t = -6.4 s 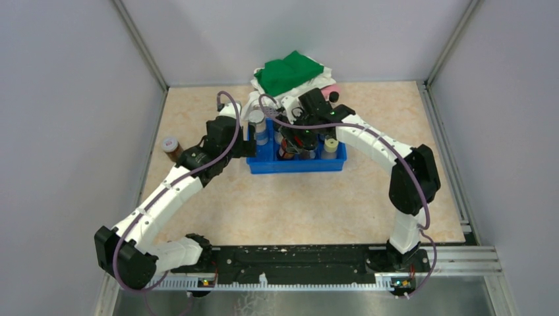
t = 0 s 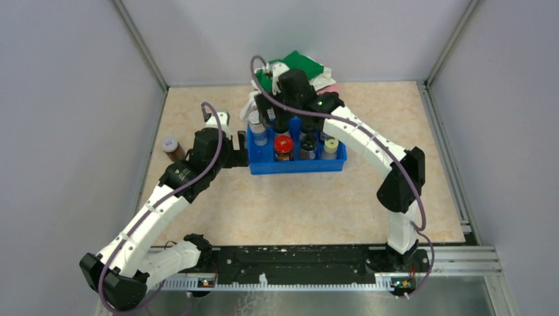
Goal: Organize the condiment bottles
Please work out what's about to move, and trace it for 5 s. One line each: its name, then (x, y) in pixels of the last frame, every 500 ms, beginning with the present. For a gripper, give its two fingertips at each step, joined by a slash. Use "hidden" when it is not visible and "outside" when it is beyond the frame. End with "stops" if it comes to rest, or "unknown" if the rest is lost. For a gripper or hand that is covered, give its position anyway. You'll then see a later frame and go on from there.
robot's right gripper: (260, 120)/(283, 108) (279, 140)/(304, 146) (281, 147)/(306, 156) (268, 136)/(294, 145) (270, 144)/(295, 152) (272, 148)/(293, 156) (276, 147)/(293, 153) (276, 148)/(294, 151) (277, 153)/(294, 148) (274, 153)/(288, 142) (277, 150)/(290, 139)

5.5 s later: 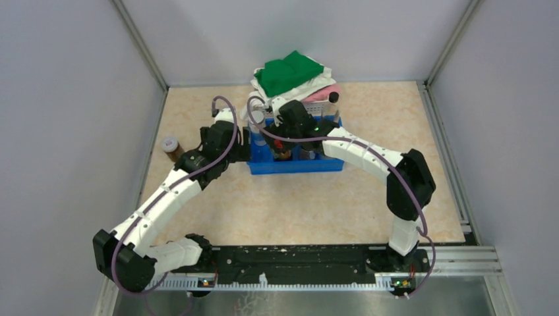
brown spice jar with white lid: (173, 149) hidden (173, 149) (173, 149) (173, 149) (179, 149) (220, 153) (230, 156) (250, 178) (276, 197) (295, 194)
robot's left gripper: (218, 148)/(245, 148) (170, 147)/(195, 138) (147, 147)/(169, 135) (159, 154)/(180, 142) (164, 155)/(185, 143) (169, 151)/(183, 143) (214, 149)/(230, 146) (219, 151)/(237, 151) (243, 170)/(260, 174) (272, 192)/(288, 199) (290, 187)/(305, 195)
robot's right gripper: (270, 149)/(290, 134) (277, 132)/(301, 120) (278, 148)/(300, 135) (276, 155)/(298, 142) (276, 155)/(298, 143) (278, 161)/(299, 149) (283, 159)/(305, 148) (289, 161)/(311, 150) (294, 157)/(318, 146) (299, 159)/(323, 148) (313, 156)/(339, 146)

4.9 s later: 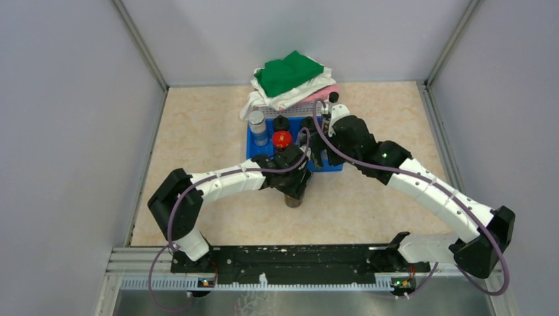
brown spice jar with white lid: (293, 195) (300, 192) (298, 193) (295, 193) (294, 191) (293, 189) (293, 189) (294, 188) (294, 186) stops
robot's left gripper: (287, 189)/(303, 196) (296, 185)/(310, 195) (291, 190)/(306, 207) (289, 166)/(306, 184) (263, 144)/(289, 156) (235, 151)/(265, 158) (212, 149)/(243, 153) (217, 147)/(248, 151) stops
robot's right gripper: (312, 156)/(337, 147) (320, 156)/(346, 146) (325, 159)/(351, 146) (327, 161)/(352, 147) (315, 187)/(332, 167) (297, 206)/(306, 183) (285, 193)/(292, 170) (287, 191)/(293, 174) (288, 187)/(296, 174) (287, 182)/(299, 173) (289, 181)/(303, 174)

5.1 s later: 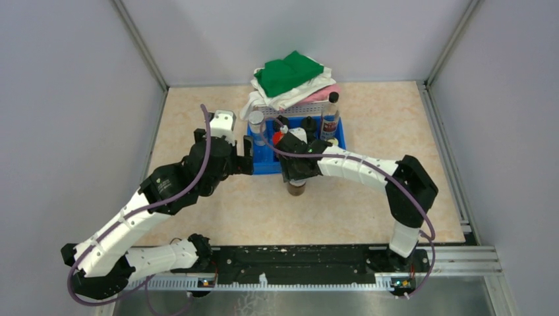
robot's left gripper: (222, 148)/(252, 152) (218, 149)/(248, 154) (217, 150)/(247, 155) (218, 151)/(248, 155) (219, 152)/(249, 156) (220, 153)/(250, 157) (235, 150)/(264, 156) (262, 158)/(287, 167) (289, 178)/(310, 190) (293, 183)/(312, 194) (293, 176)/(309, 185)
robot's right gripper: (289, 177)/(305, 174) (294, 170)/(308, 178) (298, 172)/(308, 185) (301, 178)/(310, 192) (303, 182)/(313, 195) (297, 174)/(314, 193) (322, 165)/(346, 181) (349, 173)/(377, 181) (347, 175)/(374, 182) stops

